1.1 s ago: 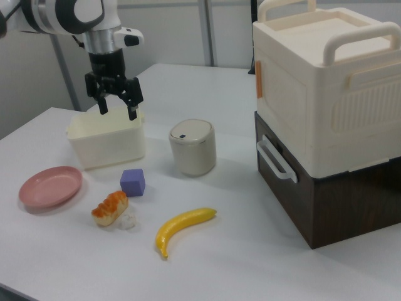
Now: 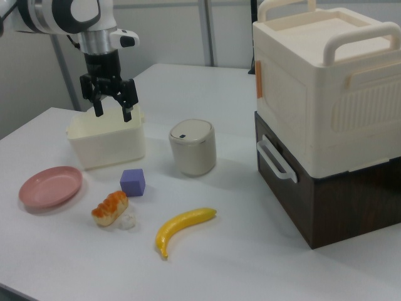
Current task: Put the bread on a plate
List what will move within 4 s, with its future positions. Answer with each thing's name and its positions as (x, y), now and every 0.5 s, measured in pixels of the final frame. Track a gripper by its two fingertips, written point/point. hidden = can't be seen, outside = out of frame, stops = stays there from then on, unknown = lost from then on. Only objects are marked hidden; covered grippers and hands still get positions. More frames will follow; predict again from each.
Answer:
golden bread roll: (110, 208) (110, 208) (109, 206) (99, 191) (88, 176) (78, 165) (66, 176) (55, 187) (54, 188)
gripper: (127, 121)/(102, 117) (128, 128)/(101, 124) (123, 161)/(96, 159) (121, 200)/(96, 201) (118, 203)/(105, 204) (76, 163)/(69, 163) (52, 177)/(39, 177) (59, 171)/(39, 171) (99, 143)/(80, 140)

